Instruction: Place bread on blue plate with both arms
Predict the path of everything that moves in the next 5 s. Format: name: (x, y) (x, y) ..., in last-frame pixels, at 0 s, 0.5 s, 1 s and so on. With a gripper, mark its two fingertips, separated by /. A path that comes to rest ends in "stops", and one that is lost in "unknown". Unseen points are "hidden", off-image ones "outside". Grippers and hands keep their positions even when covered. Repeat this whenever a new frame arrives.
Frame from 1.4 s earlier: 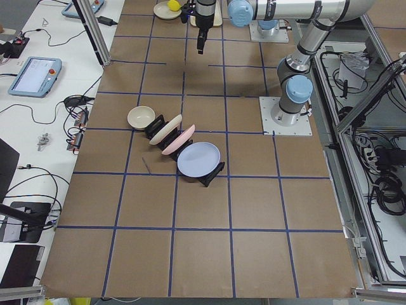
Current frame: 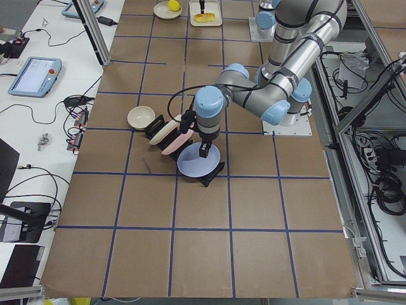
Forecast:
blue plate: (199, 159) (199, 159) (199, 159) (199, 159) (200, 155) (204, 148) (207, 140) (203, 118) (195, 89) (187, 61) (189, 55)
left gripper (near arm): (203, 158)/(204, 154) (192, 171)/(194, 167) (181, 184)/(184, 180) (178, 188)/(180, 185) (179, 183)/(181, 181) (182, 173)/(184, 172) (184, 163)/(186, 162) (184, 139)/(186, 138) (183, 107)/(185, 106) (182, 76)/(184, 75) (188, 68)/(190, 68)

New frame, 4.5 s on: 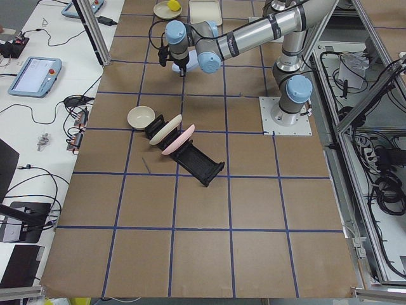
blue plate: (187, 62) (189, 55) (191, 55) (193, 67) stops
yellow ridged bread: hidden hidden hidden hidden (198, 8) (198, 23) (198, 43) (194, 52) (192, 58) (192, 61) (192, 64)
left gripper (near arm): (182, 76)/(183, 76) (188, 69)/(189, 68) (190, 65)/(192, 64) (186, 71)/(187, 69) (183, 85)/(181, 82) (188, 78)/(185, 74) (196, 64)/(194, 61) (201, 65)/(199, 61) (203, 64)/(201, 61) (201, 65)/(200, 61) (199, 65)/(198, 62)
right gripper (far arm): outside outside outside outside (197, 9)/(197, 6) (197, 25)/(197, 22) (197, 45)/(197, 42) (193, 53)/(193, 50) (191, 59)/(191, 56) (191, 55)/(191, 51) (192, 47)/(192, 44)

